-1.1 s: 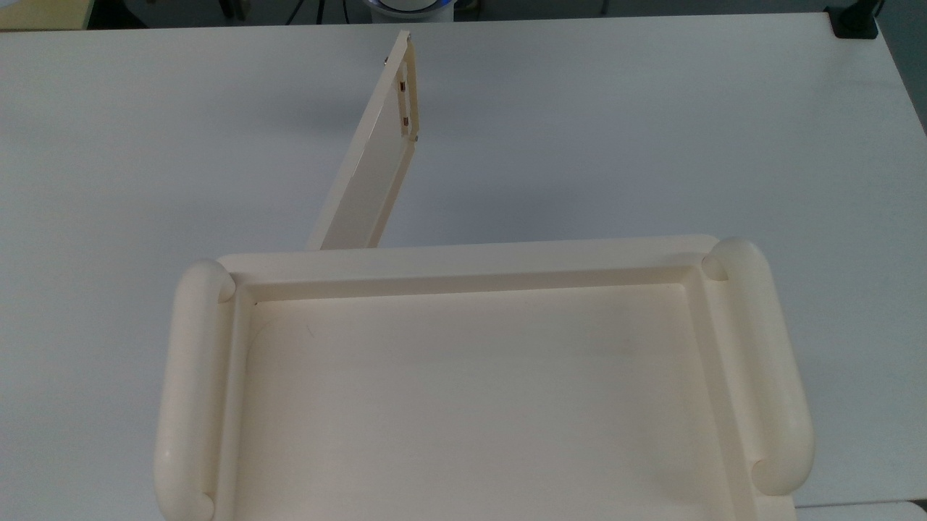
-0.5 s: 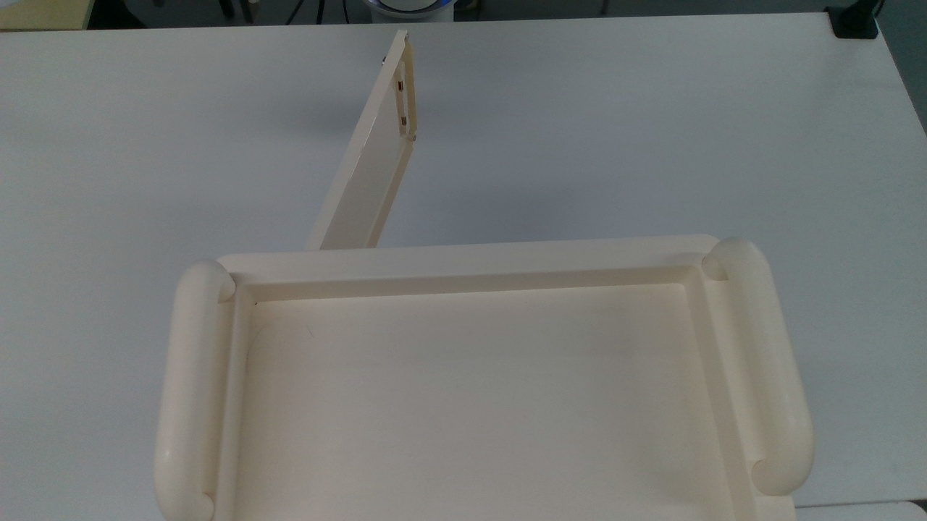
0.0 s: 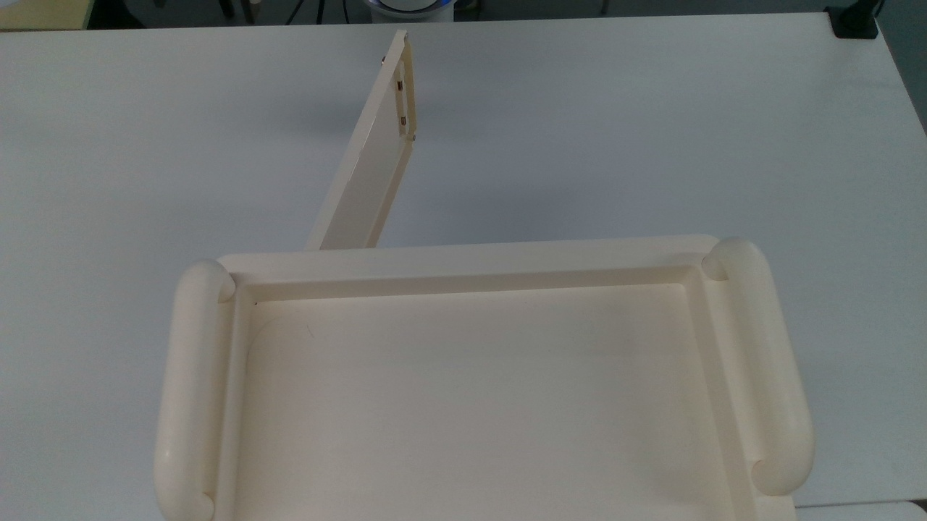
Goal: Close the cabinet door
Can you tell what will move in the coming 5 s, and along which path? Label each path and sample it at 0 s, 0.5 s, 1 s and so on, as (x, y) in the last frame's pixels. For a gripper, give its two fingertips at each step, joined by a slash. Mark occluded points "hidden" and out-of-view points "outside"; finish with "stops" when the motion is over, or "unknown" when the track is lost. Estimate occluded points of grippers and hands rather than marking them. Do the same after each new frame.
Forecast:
cream cabinet door: (364, 190) (364, 190) (364, 190) (364, 190) (364, 190) (364, 190) (377, 195) (416, 217) (445, 246) (466, 277) hidden
gripper: (172, 8)/(254, 24) (173, 8)/(255, 24) (195, 28)/(276, 42) (189, 45)/(270, 58) (206, 77)/(248, 83) (261, 104)/(264, 105) (357, 131)/(357, 131) (437, 159)/(438, 159) (513, 206)/(514, 206) (537, 269)/(538, 268) (546, 291)/(547, 291)

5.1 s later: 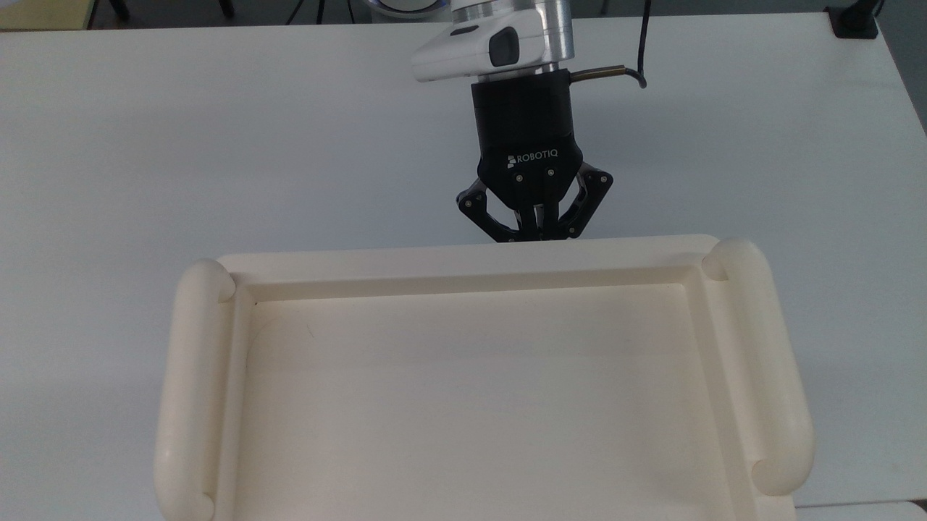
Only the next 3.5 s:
gripper: (546, 292)/(547, 292) (545, 297)/(546, 296) (545, 307)/(546, 307) (538, 298)/(539, 298) (481, 211)/(493, 210) (351, 88)/(414, 88) (323, 39)/(404, 46) (295, 2)/(378, 6)

